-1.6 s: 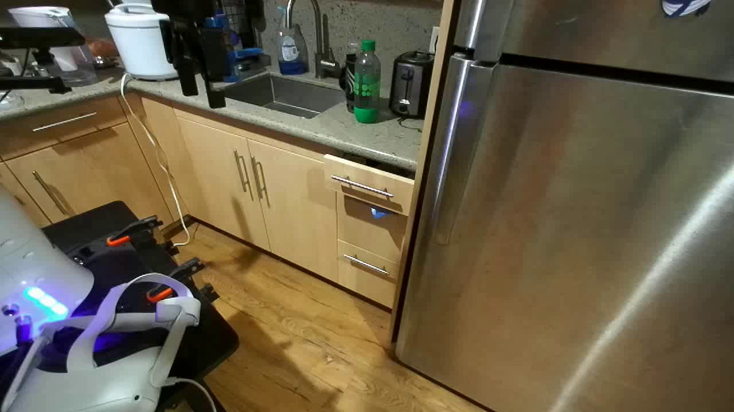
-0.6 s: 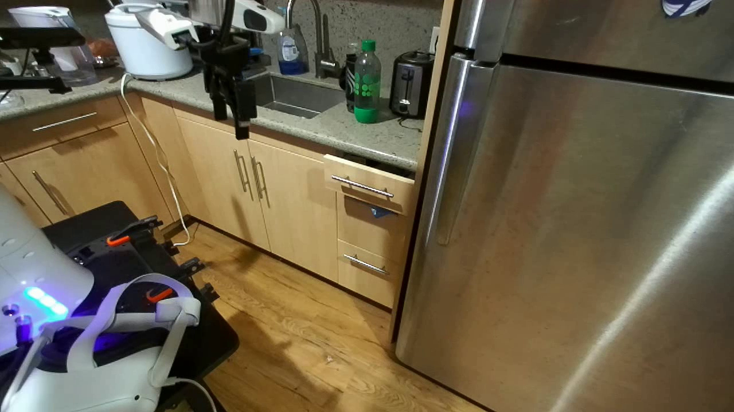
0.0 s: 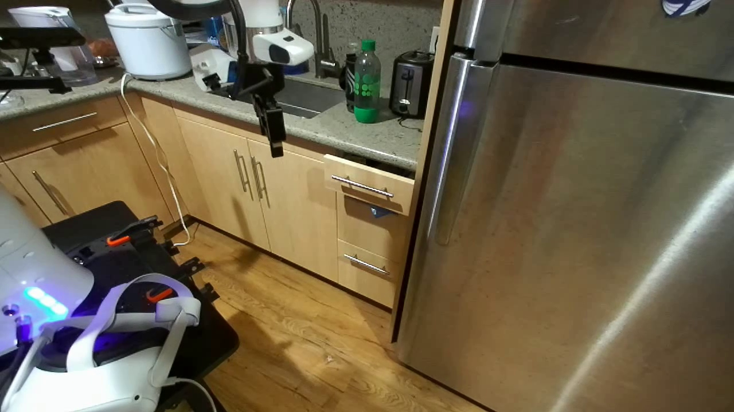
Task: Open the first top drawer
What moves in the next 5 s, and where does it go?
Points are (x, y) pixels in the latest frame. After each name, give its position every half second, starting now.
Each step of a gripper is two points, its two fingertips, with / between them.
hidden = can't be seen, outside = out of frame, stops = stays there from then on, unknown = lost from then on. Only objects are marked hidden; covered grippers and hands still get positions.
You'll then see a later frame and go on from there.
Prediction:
gripper: (281, 155)/(270, 135) (303, 177)/(296, 157) (303, 178)/(296, 159) (310, 186)/(302, 171) (316, 196)/(315, 176) (322, 216)/(328, 190) (337, 227)/(344, 199) (345, 207)/(347, 180) (345, 201)/(347, 175) (351, 184)/(351, 157) (352, 186)/(354, 158)

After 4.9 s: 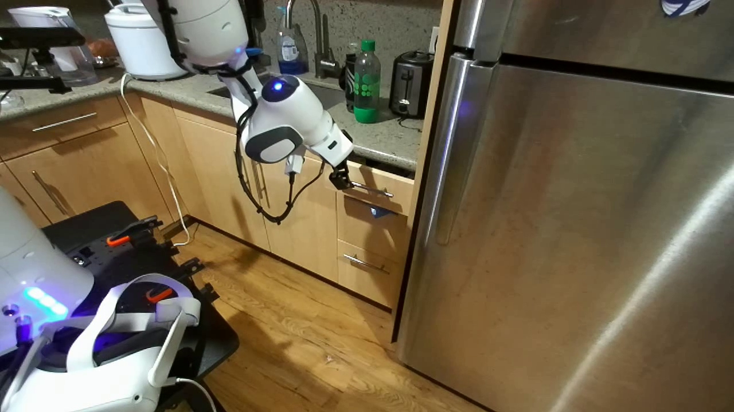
gripper: (352, 186)/(354, 159) (343, 197)/(346, 170) (339, 198)/(341, 171) (340, 203)/(343, 176) (347, 208)/(351, 180) (348, 211)/(353, 184) (353, 206)/(357, 185) (356, 200)/(358, 189) (355, 205)/(359, 179) stops

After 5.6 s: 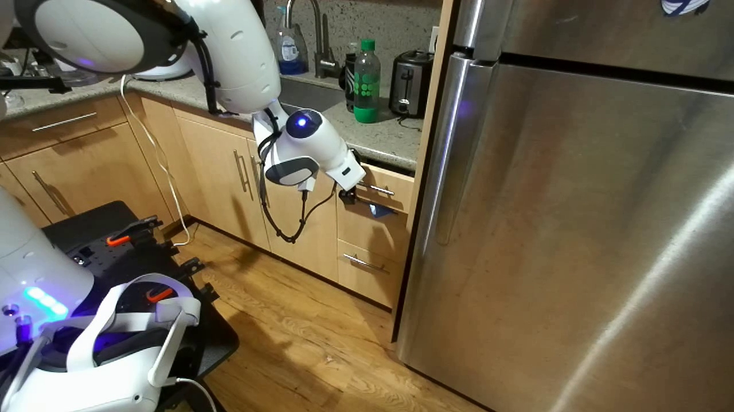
gripper: (357, 200)/(360, 173) (362, 196)/(364, 184) (364, 192)/(364, 186) (363, 193)/(363, 187) (358, 197)/(359, 191) (354, 201)/(355, 195) (353, 203)/(354, 197) stops

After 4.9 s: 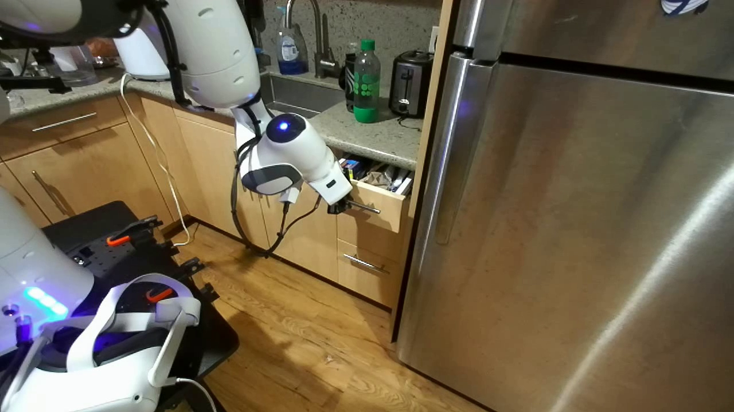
gripper: (349, 207)/(350, 202) (349, 207)/(350, 201) (349, 208)/(349, 202) (347, 210)/(348, 204) (344, 213)/(345, 207) (342, 215)/(343, 209) (340, 218)/(341, 212) (338, 220)/(339, 214) (336, 222)/(337, 216) stops

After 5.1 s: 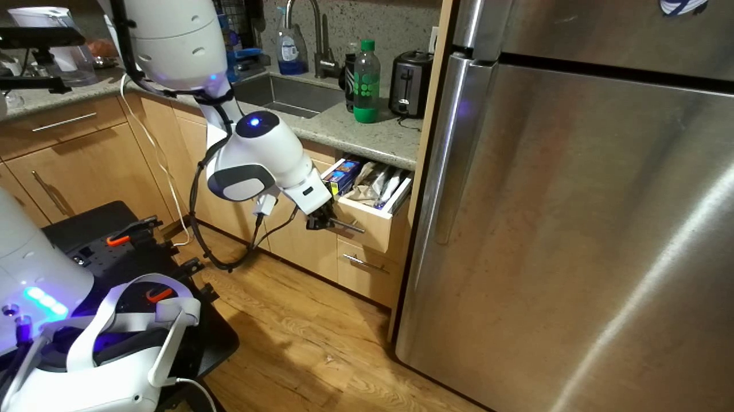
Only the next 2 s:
gripper: (332, 226)/(333, 220) (329, 229)/(330, 223) (324, 234)/(325, 228) stops

